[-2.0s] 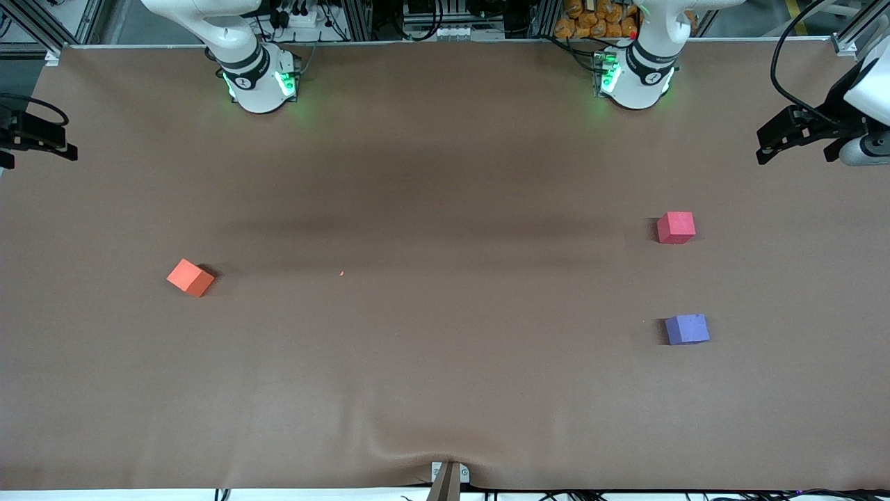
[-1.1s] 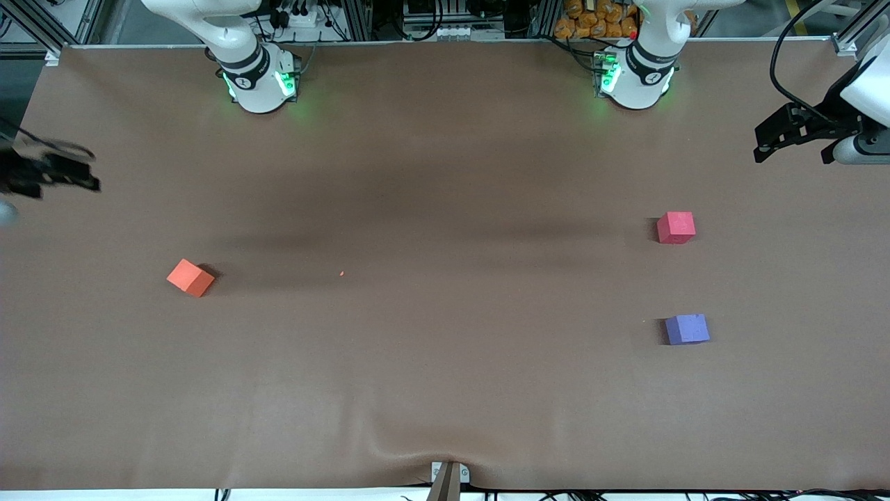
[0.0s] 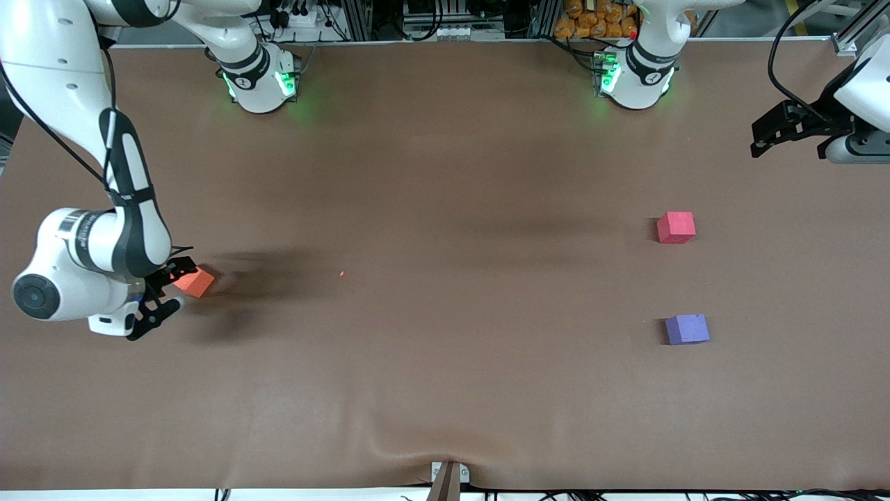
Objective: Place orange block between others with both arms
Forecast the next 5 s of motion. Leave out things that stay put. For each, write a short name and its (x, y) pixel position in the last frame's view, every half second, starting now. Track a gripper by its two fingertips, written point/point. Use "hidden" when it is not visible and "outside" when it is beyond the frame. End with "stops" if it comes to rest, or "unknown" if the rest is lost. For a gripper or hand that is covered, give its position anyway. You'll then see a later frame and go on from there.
orange block: (191, 277) (191, 277) (192, 278) (203, 295) (273, 290) (380, 259) (477, 231) stops
robot's left gripper: (755, 153)/(816, 153) (757, 150)/(818, 149) (760, 147)/(822, 147) (761, 146)/(822, 146) (760, 146)/(821, 146) (760, 146)/(821, 146) (757, 144)/(818, 144) (720, 162)/(776, 164) (616, 224)/(663, 225) (503, 229)/(545, 222) (466, 238)/(502, 228)
robot's right gripper: (161, 290)/(192, 268) (176, 290)/(202, 266) (179, 288)/(203, 263) (184, 302)/(200, 285) (279, 302)/(296, 293) (410, 258)/(429, 257) (470, 230)/(488, 231) (464, 231)/(495, 234) (365, 214)/(400, 214) (150, 183)/(194, 181) (44, 172)/(94, 162)

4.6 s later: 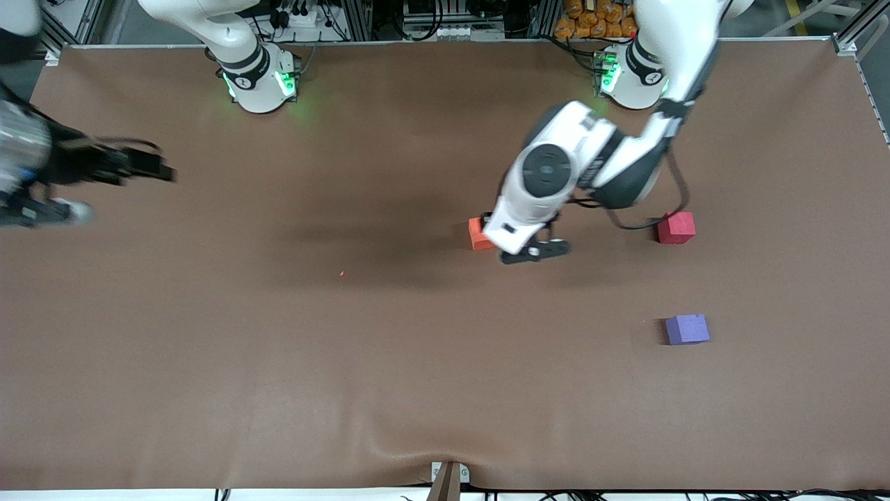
orange block: (483, 232) (484, 232) (486, 232) (520, 240) (584, 256) (648, 273) (681, 281) stops
robot's left gripper: (493, 229)/(533, 222) (466, 239)/(501, 229) (466, 232)/(499, 223) (482, 236)/(501, 230) (574, 263)/(596, 256) (648, 268)/(671, 265) (674, 275)/(696, 274) (669, 272)/(690, 272) (670, 273)/(691, 271) (671, 273)/(692, 272) (677, 290)/(717, 287)
robot's right gripper: (123, 179)/(170, 175) (41, 171)/(91, 162) (51, 173)/(105, 161) (46, 173)/(101, 161) (40, 172)/(97, 161) (54, 174)/(111, 160) (54, 174)/(111, 160) (55, 174)/(112, 160) (60, 174)/(117, 160) stops

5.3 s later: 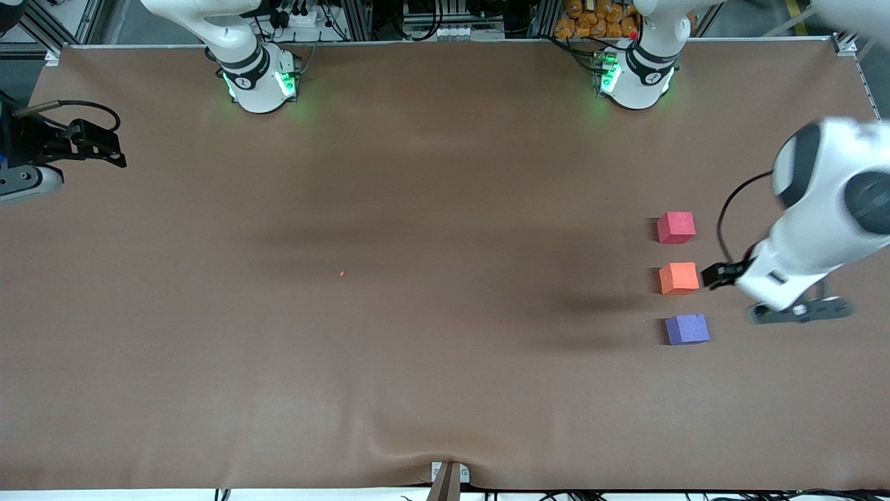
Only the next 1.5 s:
robot's left gripper: (712, 285)/(764, 280) (744, 217)/(804, 208) (763, 184)/(823, 176) (768, 164)/(828, 158)

